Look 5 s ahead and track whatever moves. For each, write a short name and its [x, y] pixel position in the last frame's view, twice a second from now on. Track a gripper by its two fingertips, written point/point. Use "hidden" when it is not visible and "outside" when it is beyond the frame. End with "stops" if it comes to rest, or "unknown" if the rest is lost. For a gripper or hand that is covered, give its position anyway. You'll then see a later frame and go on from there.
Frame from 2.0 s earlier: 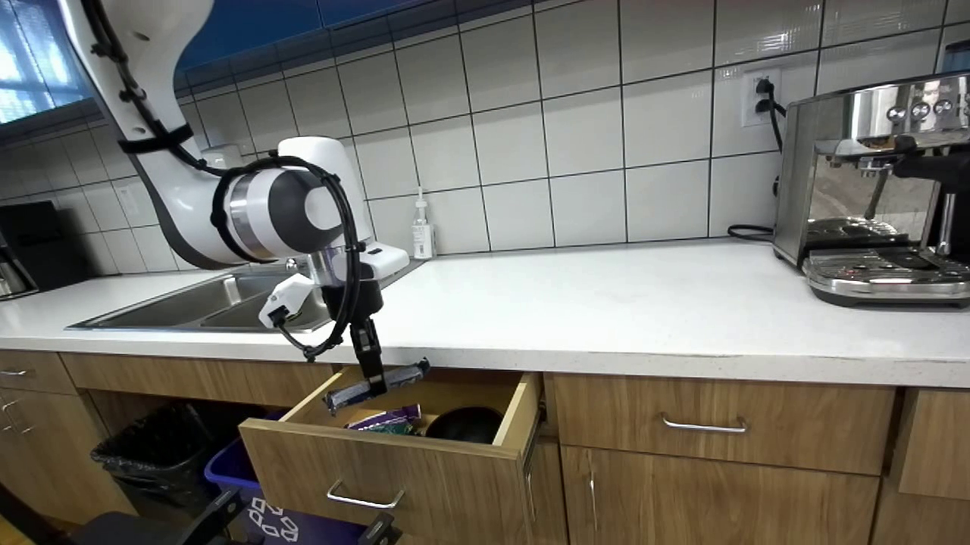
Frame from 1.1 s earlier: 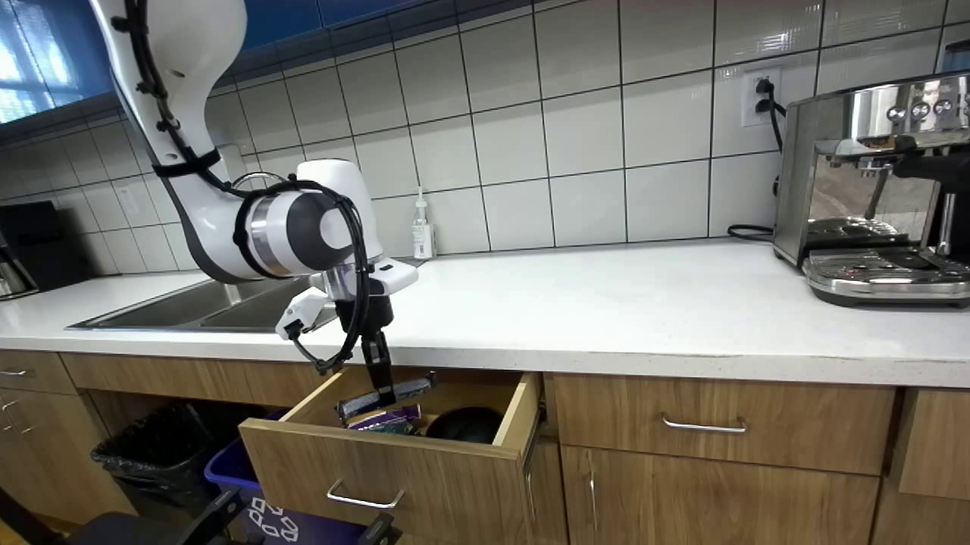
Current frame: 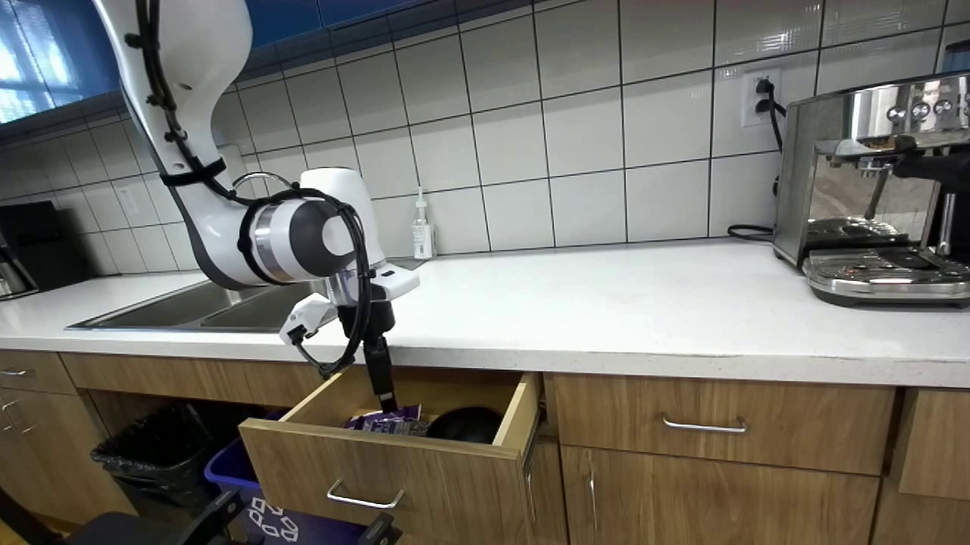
silver wrapped snack bar: [394, 428] [394, 428] [394, 428] [394, 428] [394, 428] [394, 428] [394, 428] [394, 428] [394, 428] [401, 421] [411, 410]
gripper: [392, 409]/[384, 385] [388, 408]/[378, 384] [371, 410]/[357, 387] [352, 415]/[336, 392] [346, 419]/[326, 399] [340, 437]/[311, 421] [337, 454]/[301, 443] [339, 471]/[300, 461] [351, 474]/[313, 463] [381, 457]/[342, 448] [398, 441]/[358, 435]

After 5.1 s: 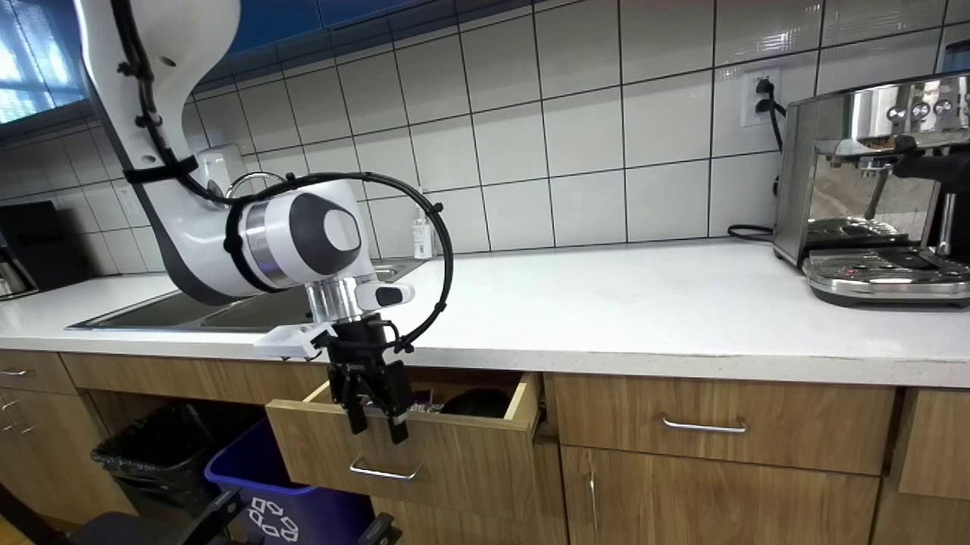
wooden drawer with metal handle: [411, 439] [416, 433] [421, 428] [425, 423] [428, 421] [431, 417] [437, 412] stops
gripper: [400, 439]/[360, 433] [412, 428]/[371, 422] [425, 421]/[385, 416] [428, 425]/[392, 415] [432, 427]/[399, 414] [442, 413]/[407, 402] [452, 399]/[417, 391] [456, 400]/[419, 392] [457, 399]/[419, 392] [453, 389]/[415, 381] [443, 365]/[405, 355]

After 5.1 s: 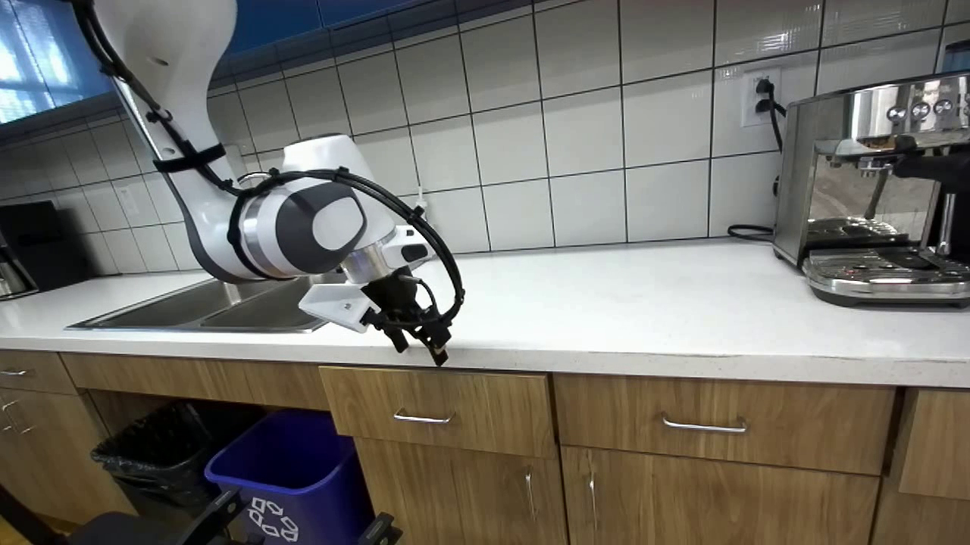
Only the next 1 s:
gripper: [441, 361]/[403, 351] [434, 334]/[395, 324] [436, 312]/[397, 302]

